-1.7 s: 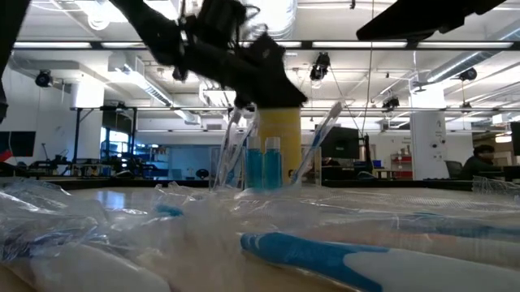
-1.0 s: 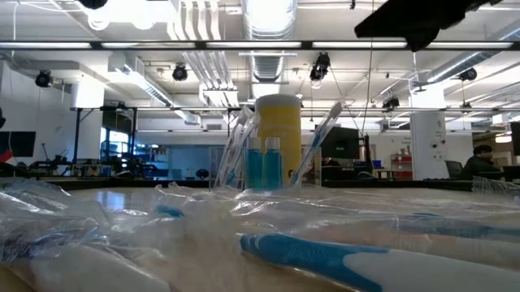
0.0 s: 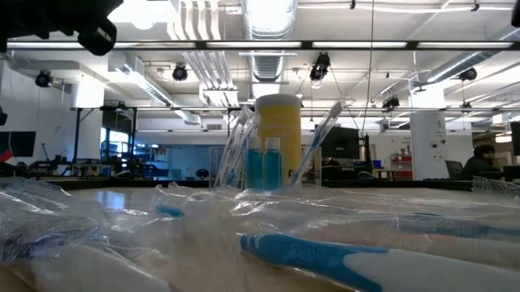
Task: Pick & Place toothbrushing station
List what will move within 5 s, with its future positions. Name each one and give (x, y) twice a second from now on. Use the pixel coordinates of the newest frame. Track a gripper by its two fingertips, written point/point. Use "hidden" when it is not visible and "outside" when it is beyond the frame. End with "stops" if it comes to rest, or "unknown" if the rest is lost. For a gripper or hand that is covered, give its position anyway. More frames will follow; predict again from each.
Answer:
wrapped blue and white toothbrush: (505, 196) (505, 196) hidden hidden hidden (424, 45) (335, 18) (312, 50) (285, 92) (296, 122) (293, 135)
robot's right gripper: outside outside outside outside outside (403, 34)/(403, 36) (329, 0)/(329, 1) (316, 44)/(316, 44) (288, 84)/(289, 84) (297, 108)/(297, 108) (293, 122)/(294, 122)

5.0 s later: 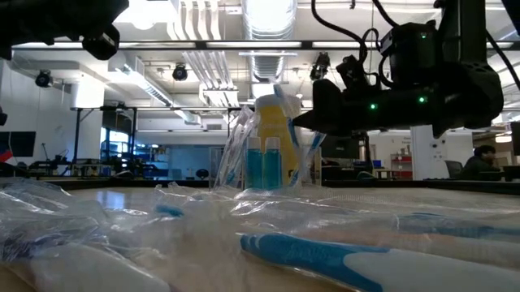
wrapped blue and white toothbrush: (293, 135) (288, 140) (284, 142) stops
robot's left gripper: (135, 17)/(134, 16) (135, 16)/(134, 15) (135, 17)/(133, 16) (134, 19)/(134, 18) (135, 32)/(135, 31) (136, 36)/(135, 35) (136, 31)/(135, 30) (136, 32)/(135, 31) (137, 35)/(136, 34) (139, 39)/(138, 38) (151, 57)/(151, 57)
robot's right gripper: (293, 122)/(294, 122) (284, 133)/(286, 136) (288, 104)/(293, 113) (324, 39)/(322, 44) (365, 4)/(364, 4) (381, 28)/(380, 29) (361, 85)/(360, 86) outside outside (375, 10)/(374, 11) (344, 25)/(343, 26)

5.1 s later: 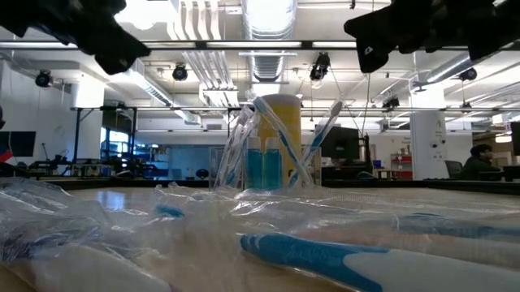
robot's left gripper: (152, 67)/(152, 66) (169, 31)/(169, 31) (152, 40)/(152, 40) (158, 55)/(158, 54) (159, 57)/(158, 56) (163, 48)/(162, 47) (171, 66)/(170, 65) (167, 72)/(166, 71) (174, 49)/(174, 49) (172, 57)/(172, 56) (171, 61)/(171, 61)
robot's right gripper: (345, 26)/(344, 27) (354, 25)/(353, 26) (349, 2)/(348, 3) outside outside outside (380, 27)/(379, 27) (377, 81)/(376, 82) outside outside outside

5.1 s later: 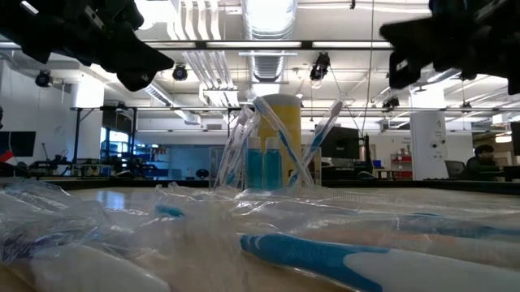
wrapped blue and white toothbrush: (349, 208) (349, 208) (349, 208) (349, 208) (349, 208) (349, 208) (349, 208) (349, 208) (346, 208) (311, 116) (280, 44)
robot's left gripper: (171, 61)/(171, 61) (169, 68)/(168, 67) (167, 71)/(166, 70) (166, 73)/(165, 72) (161, 92)/(158, 89) (158, 94)/(156, 91) (154, 95)/(152, 91) (154, 95)/(151, 92) (153, 95)/(151, 91) (151, 94)/(149, 91) (148, 74)/(143, 71)
robot's right gripper: (382, 28)/(381, 29) (387, 35)/(386, 36) (385, 37)/(384, 38) outside outside outside/(372, 34) (377, 128)/(354, 136) (392, 212)/(370, 202) (389, 229)/(381, 223) (347, 148)/(346, 147) (283, 29)/(283, 30)

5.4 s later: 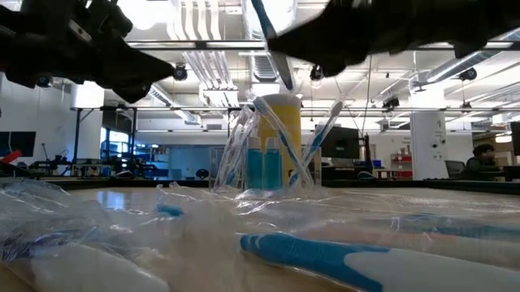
wrapped blue and white toothbrush: (268, 29) (269, 40) (269, 26) (269, 24) (247, 19) (214, 28) (215, 87) (226, 130) (228, 138) (227, 142) (229, 143)
robot's left gripper: (174, 70)/(171, 67) (215, 46)/(204, 35) (265, 13)/outside (276, 5)/outside outside (217, 16)/(216, 15) (226, 83)/(227, 82) (239, 128)/(240, 127) (239, 138)/(240, 136) (236, 142)/(238, 140) (230, 133)/(236, 124)
robot's right gripper: (269, 47)/(269, 48) (271, 55)/(271, 56) (271, 44)/(271, 45) (270, 41)/(270, 42) (272, 45)/(272, 49) (274, 48)/(274, 59) (272, 45)/(272, 55) (272, 46)/(271, 55) (272, 47)/(272, 56) (272, 48)/(272, 56) (273, 54)/(273, 61)

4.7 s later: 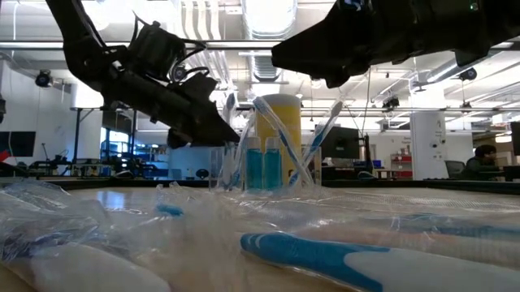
wrapped blue and white toothbrush: (445, 225) (445, 225) (445, 225) (445, 225) (445, 225) (445, 225) (446, 224) (448, 221) (428, 199) (384, 114) (338, 65)
robot's left gripper: (235, 142)/(240, 137) (220, 116)/(223, 106) (156, 42)/(148, 34) (133, 45)/(133, 44) (133, 45)/(132, 44) (133, 46)/(132, 45) (133, 47)/(132, 46) (132, 56)/(131, 55) (133, 54)/(132, 53) (133, 51)/(132, 50) (142, 59)/(141, 58)
robot's right gripper: (273, 53)/(273, 61) (275, 56)/(274, 65) (304, 7)/(298, 20) outside (441, 30)/(434, 40) (439, 131)/(414, 143) (452, 200)/(422, 194) (479, 258)/(442, 238) (432, 239)/(429, 238) (377, 94)/(376, 95) (329, 26)/(328, 28)

